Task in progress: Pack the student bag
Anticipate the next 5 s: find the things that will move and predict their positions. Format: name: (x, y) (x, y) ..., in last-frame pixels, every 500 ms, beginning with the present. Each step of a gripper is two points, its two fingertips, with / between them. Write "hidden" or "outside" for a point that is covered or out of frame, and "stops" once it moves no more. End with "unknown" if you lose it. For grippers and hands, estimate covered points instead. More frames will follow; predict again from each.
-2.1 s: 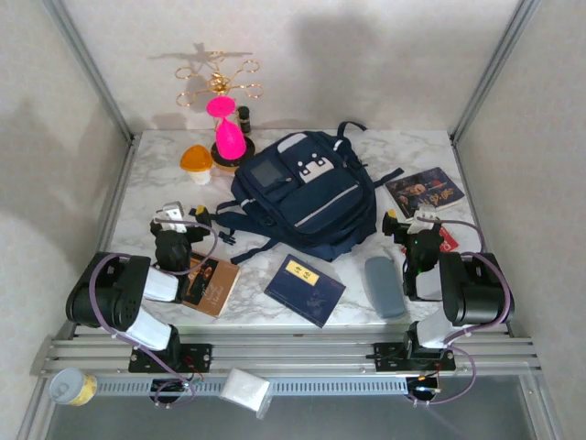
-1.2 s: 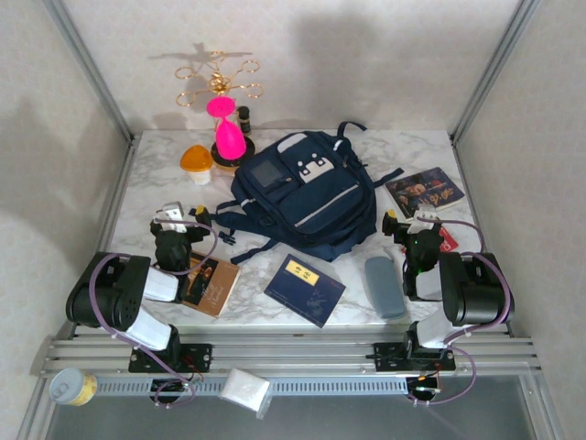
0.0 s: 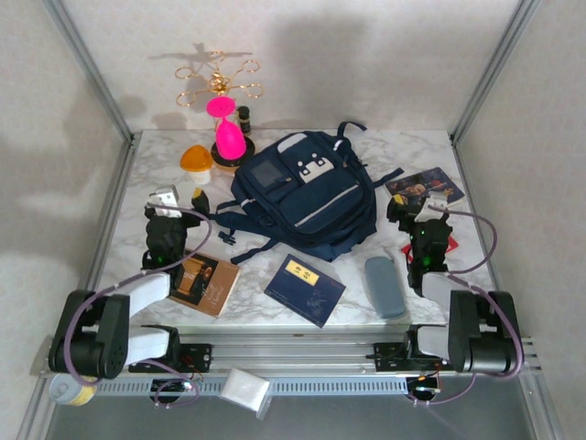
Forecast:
navy blue backpack: (305, 192) (305, 192) (305, 192) (305, 192) (305, 192) (301, 191) (295, 188) (291, 187) (289, 188) (297, 184) (294, 185)
left gripper: (154, 193)/(198, 189) (176, 202)/(210, 195) (206, 212)/(230, 207) (256, 221)/(274, 220) (286, 219)/(299, 215) (281, 203)/(291, 199) (260, 182)/(269, 178) (257, 187)/(264, 182) (280, 233)/(286, 225) (285, 217)/(289, 210) (265, 202)/(271, 196)
right gripper: (396, 195)/(439, 201) (376, 200)/(400, 198) (357, 204)/(365, 196) (351, 199)/(357, 191) (354, 200)/(359, 193) (342, 205)/(346, 199) (316, 209)/(320, 202) (312, 207)/(316, 200) (339, 199)/(342, 192) (339, 205)/(342, 200) (316, 210)/(320, 205)

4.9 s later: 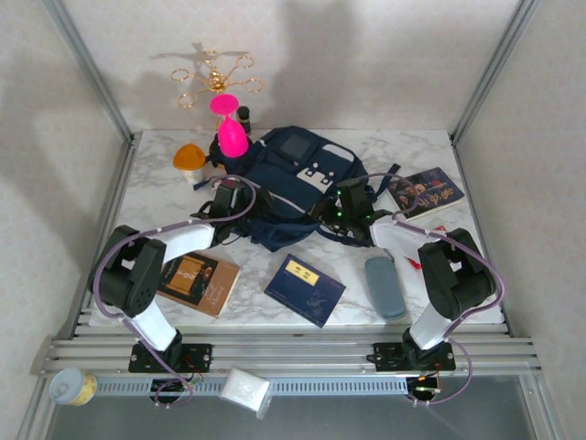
navy blue backpack: (294, 184) (292, 187) (290, 188) (289, 187) (302, 178) (317, 172) (320, 173) (317, 176) stops
left gripper: (266, 202)/(271, 195) (263, 203)/(269, 197) (295, 229)/(301, 221) (308, 238)/(314, 231) (323, 233)/(327, 226) (321, 216)/(325, 209) (322, 215)/(324, 207) (339, 233)/(340, 225) (338, 227)/(339, 221) (334, 225)/(335, 219) (321, 227)/(322, 221)
right gripper: (309, 213)/(314, 207) (340, 202)/(344, 195) (344, 195)/(348, 191) (344, 193)/(348, 188) (354, 185)/(358, 180) (359, 187)/(363, 181) (354, 195)/(358, 191) (346, 201)/(350, 196) (346, 201)/(350, 196) (348, 200)/(351, 195) (352, 194)/(358, 193)

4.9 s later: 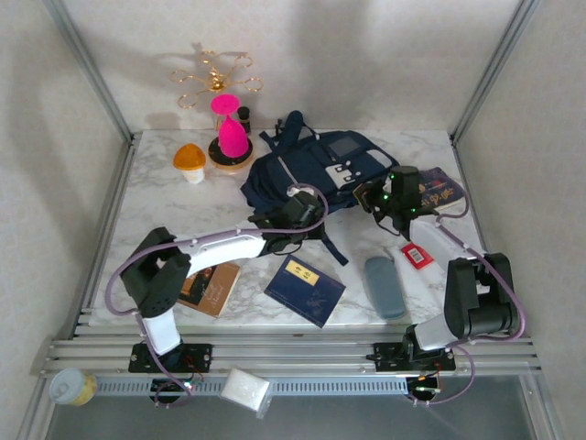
navy blue backpack: (315, 171) (317, 173) (319, 175) (320, 178) (321, 182) (321, 184) (320, 185) (318, 185) (308, 185) (305, 187) (304, 188)
left gripper: (321, 226)/(322, 221) (320, 228)/(321, 222) (317, 229)/(318, 223) (311, 230)/(312, 224) (305, 230)/(306, 226) (301, 231)/(302, 226) (302, 231)/(303, 226) (301, 231)/(302, 227) (290, 234)/(289, 229) (283, 234)/(282, 229) (282, 235)/(281, 229)
right gripper: (354, 192)/(358, 188) (343, 198)/(357, 213) (336, 201)/(357, 227) (335, 200)/(356, 224) (335, 198)/(356, 222) (324, 207)/(346, 232) (318, 207)/(339, 237) (313, 218)/(333, 247) (323, 212)/(343, 229) (341, 199)/(362, 216) (323, 206)/(346, 231)

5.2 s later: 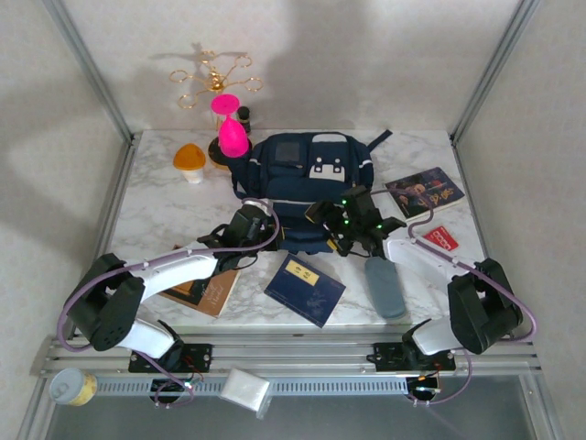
navy blue backpack: (303, 189) (301, 185) (303, 181) (313, 181) (320, 181) (318, 183) (320, 183) (314, 184) stops
left gripper: (283, 236)/(282, 230) (287, 234)/(287, 228) (285, 223)/(284, 218) (272, 204)/(272, 200) (267, 195)/(267, 190) (263, 200)/(263, 195) (265, 194)/(264, 190) (237, 193)/(234, 182) (232, 221)/(229, 210) (222, 247)/(222, 235) (199, 262)/(203, 248)
right gripper: (306, 214)/(329, 244) (305, 218)/(315, 235) (323, 210)/(330, 220) (336, 205)/(341, 212) (340, 205)/(346, 213) (346, 207)/(353, 214) (347, 207)/(353, 214) (342, 210)/(347, 217) (316, 223)/(320, 220) (289, 235)/(291, 225) (254, 245)/(254, 236)

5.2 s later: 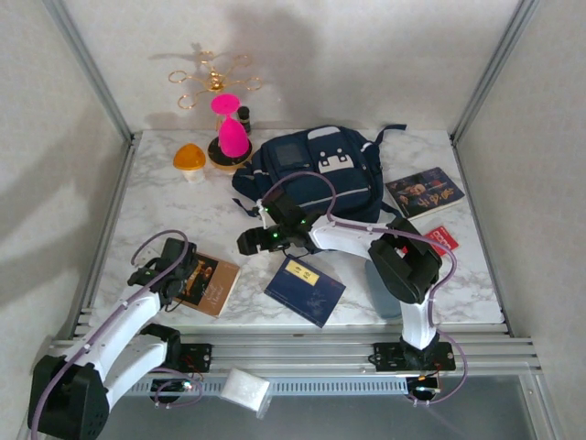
brown and black book: (196, 280) (201, 278) (211, 271) (217, 267) (217, 266) (220, 264) (224, 260) (236, 230) (248, 193) (255, 184) (263, 180)
left gripper: (190, 268)/(195, 253) (192, 266)/(199, 251) (203, 273)/(209, 261) (211, 278)/(216, 268) (213, 277)/(219, 268) (214, 274)/(220, 264) (214, 269)/(221, 258) (221, 245)/(228, 233) (229, 216)/(236, 203) (229, 212)/(239, 187) (235, 212)/(246, 183)
right gripper: (240, 249)/(239, 240) (239, 252)/(237, 243) (236, 246)/(234, 237) (231, 247)/(230, 237) (228, 253)/(226, 243) (231, 250)/(228, 240) (232, 246)/(230, 237) (245, 219)/(242, 210) (261, 185)/(256, 178) (273, 174)/(268, 168) (284, 175)/(278, 169)

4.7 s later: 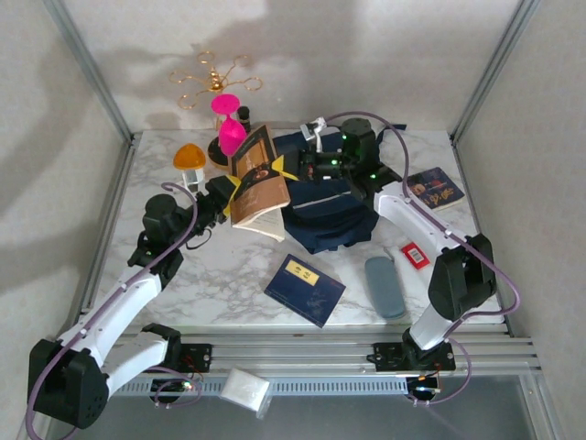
brown and black book: (257, 182) (266, 180) (268, 183) (266, 182) (264, 180) (271, 176) (284, 172) (309, 175) (365, 178) (410, 181) (415, 185)
left gripper: (228, 214)/(240, 181) (237, 213)/(248, 183) (239, 215)/(250, 182) (241, 210)/(252, 180) (244, 204)/(254, 179) (252, 197)/(264, 175) (264, 190)/(277, 170) (281, 198)/(294, 180) (316, 217)/(329, 202) (344, 233)/(358, 220) (345, 233)/(360, 221)
right gripper: (277, 172)/(272, 166) (286, 176)/(281, 169) (290, 174)/(284, 168) (291, 175)/(286, 168) (293, 176)/(287, 168) (301, 177)/(295, 169) (311, 180)/(305, 172) (331, 184)/(326, 176) (381, 189)/(376, 181) (422, 193)/(417, 186) (425, 196)/(420, 190)

